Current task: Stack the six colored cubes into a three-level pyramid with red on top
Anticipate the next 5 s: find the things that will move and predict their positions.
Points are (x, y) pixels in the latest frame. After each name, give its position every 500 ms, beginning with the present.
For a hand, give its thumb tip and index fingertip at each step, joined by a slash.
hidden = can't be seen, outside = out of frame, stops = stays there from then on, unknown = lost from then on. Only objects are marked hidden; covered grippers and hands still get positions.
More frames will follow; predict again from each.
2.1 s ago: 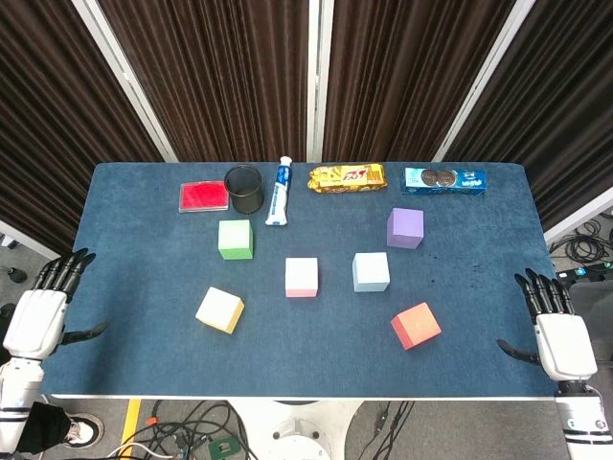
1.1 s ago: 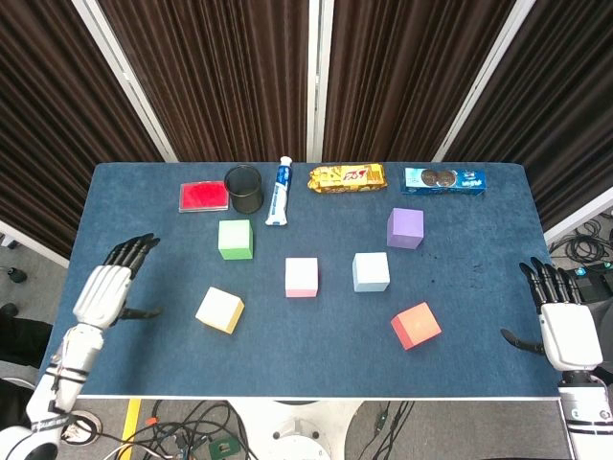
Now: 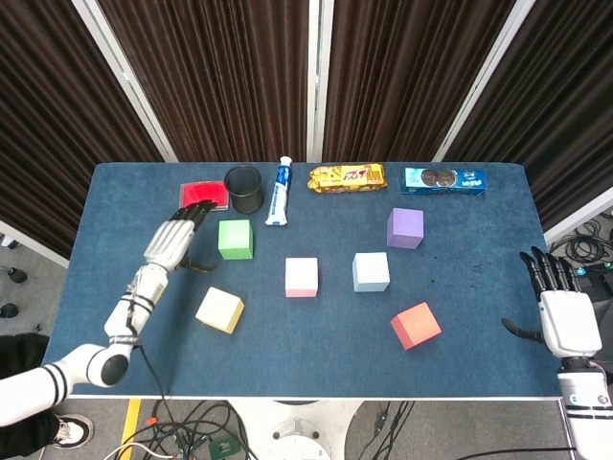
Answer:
green cube: (236, 240) (236, 240) (237, 238) (243, 255) (251, 271) (256, 274) (262, 277) (265, 277) stops
left robot hand: (216, 266)/(217, 204) (226, 257)/(225, 199) (232, 252)/(229, 200) (237, 270)/(234, 216) (244, 287)/(243, 231) (250, 290)/(250, 235) (256, 292)/(257, 237) (259, 293)/(261, 239) (259, 293)/(261, 240) stops
right robot hand: (501, 319)/(520, 252) (503, 317)/(520, 250) (506, 315)/(525, 249) (508, 308)/(530, 241) (514, 306)/(537, 237) (515, 307)/(539, 239) stops

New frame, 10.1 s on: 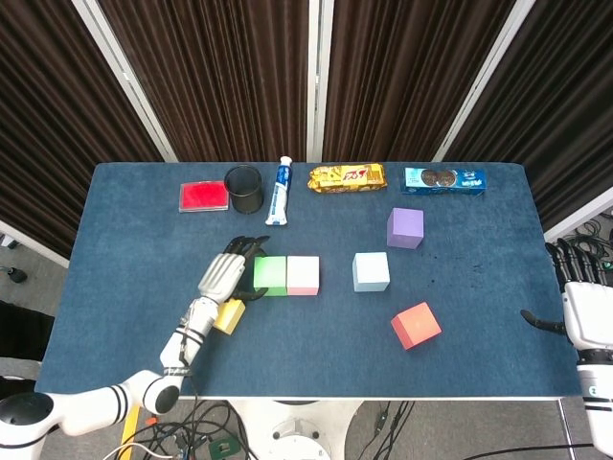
light blue cube: (371, 272) (371, 272) (371, 272) (371, 272) (371, 272) (371, 272) (371, 272) (366, 266) (349, 274) (342, 273) (338, 274)
left robot hand: (268, 287)/(270, 237) (270, 288)/(271, 238) (269, 292)/(274, 242) (255, 292)/(262, 236) (198, 291)/(198, 231) (134, 289)/(127, 228) (131, 290)/(124, 230) stops
right robot hand: (521, 310)/(546, 243) (520, 311)/(545, 244) (521, 312)/(546, 245) (515, 309)/(534, 240) (457, 301)/(455, 236) (390, 294)/(364, 232) (376, 292)/(355, 236) (364, 281)/(345, 225) (347, 287)/(324, 233) (339, 286)/(318, 231) (336, 287)/(314, 232)

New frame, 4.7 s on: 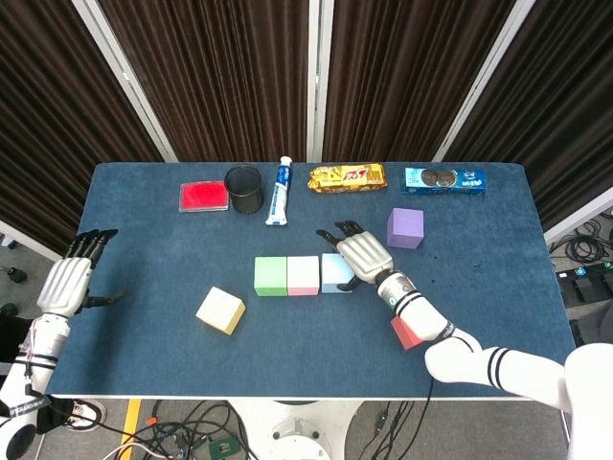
left robot hand: (125, 290)/(118, 230) (127, 292)/(121, 232) (127, 293)/(121, 233) (128, 294)/(123, 234) (128, 295)/(123, 235) (127, 295)/(122, 235) (127, 295)/(122, 235) (129, 295)/(123, 235) stops
right robot hand: (336, 287)/(316, 231) (335, 287)/(313, 233) (334, 287)/(313, 233) (334, 288)/(313, 233) (331, 288)/(310, 233) (329, 287)/(308, 234) (329, 287)/(307, 237) (331, 287)/(308, 238) (343, 280)/(321, 228) (362, 267)/(347, 212) (353, 271)/(337, 219)

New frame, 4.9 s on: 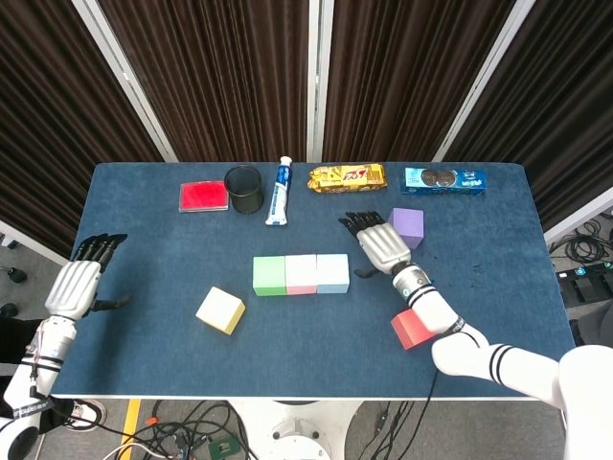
purple cube: (405, 228) (405, 228) (405, 228) (405, 228) (405, 228) (405, 228) (404, 217) (395, 216) (365, 241) (340, 259) (331, 262)
left robot hand: (131, 296)/(127, 235) (130, 297)/(126, 236) (131, 296)/(126, 237) (137, 299)/(132, 237) (141, 301)/(136, 238) (142, 301)/(137, 238) (153, 315)/(151, 247) (178, 328)/(180, 259) (174, 331)/(175, 262) (165, 329)/(162, 261) (159, 329)/(154, 261)
right robot hand: (354, 271)/(338, 219) (350, 270)/(331, 219) (351, 271)/(333, 220) (390, 261)/(376, 206) (421, 253)/(412, 195) (408, 248)/(398, 195) (404, 234)/(396, 177) (395, 234)/(386, 171) (369, 257)/(345, 199) (346, 274)/(314, 219) (335, 278)/(305, 222)

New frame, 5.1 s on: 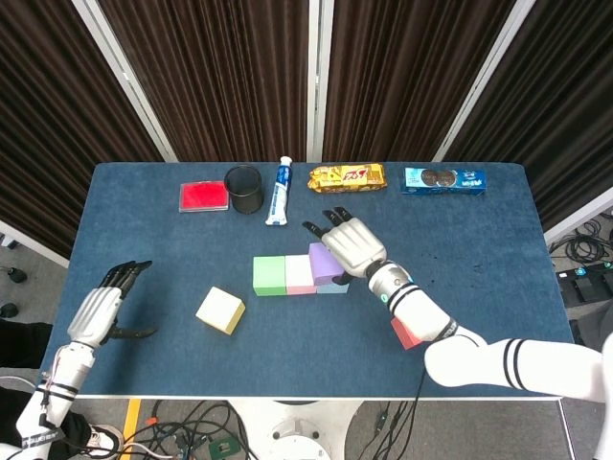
left robot hand: (157, 330)/(152, 262) (153, 330)/(147, 262) (151, 330)/(145, 263) (148, 333)/(143, 263) (145, 333)/(140, 264) (145, 332)/(139, 264) (146, 332)/(140, 264) (146, 332)/(140, 264) (150, 330)/(147, 265) (182, 335)/(198, 272) (203, 331)/(236, 277)
right robot hand: (332, 279)/(303, 223) (327, 279)/(299, 225) (326, 278)/(300, 223) (323, 279)/(298, 224) (320, 279)/(296, 224) (320, 279)/(296, 225) (323, 283)/(297, 229) (325, 285)/(298, 230) (356, 259)/(339, 190) (422, 234)/(438, 160) (447, 233)/(469, 159)

